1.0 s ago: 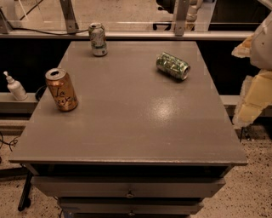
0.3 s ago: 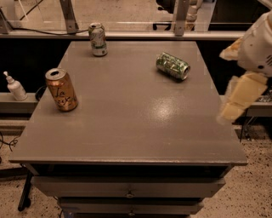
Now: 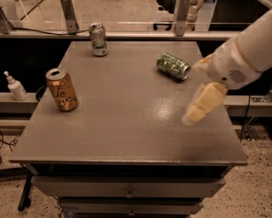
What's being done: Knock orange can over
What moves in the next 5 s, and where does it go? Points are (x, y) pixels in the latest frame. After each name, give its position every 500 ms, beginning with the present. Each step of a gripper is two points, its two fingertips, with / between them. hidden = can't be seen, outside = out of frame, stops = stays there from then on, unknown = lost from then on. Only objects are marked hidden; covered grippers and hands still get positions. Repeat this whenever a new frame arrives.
orange soda can: (62, 90) (62, 90) (62, 90) (62, 90) (62, 90) (62, 90) (62, 90) (62, 89) (62, 85) (69, 73) (74, 60)
robot gripper: (185, 122)/(194, 66) (150, 117)/(164, 69) (136, 111)/(153, 65) (117, 109)/(136, 66) (98, 106)/(119, 68) (78, 105)/(101, 69) (60, 106)/(87, 72) (50, 102)/(69, 78) (52, 97)/(64, 81) (60, 87)/(71, 70) (67, 77)/(76, 61)

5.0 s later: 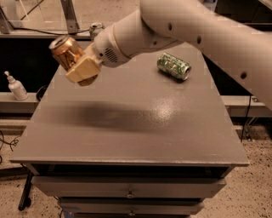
orange soda can: (74, 60) (88, 69) (102, 86) (98, 97) (88, 102) (85, 102) (85, 105) (86, 100) (87, 92) (89, 85) (89, 83)
robot gripper: (67, 77)/(76, 61) (87, 86)/(92, 69) (105, 102)/(108, 83) (102, 113)/(105, 93) (93, 118)/(96, 98) (90, 119)/(94, 95) (90, 126)/(95, 91) (92, 124)/(100, 76) (98, 114)/(109, 64) (119, 100)/(134, 45) (143, 86)/(159, 33)

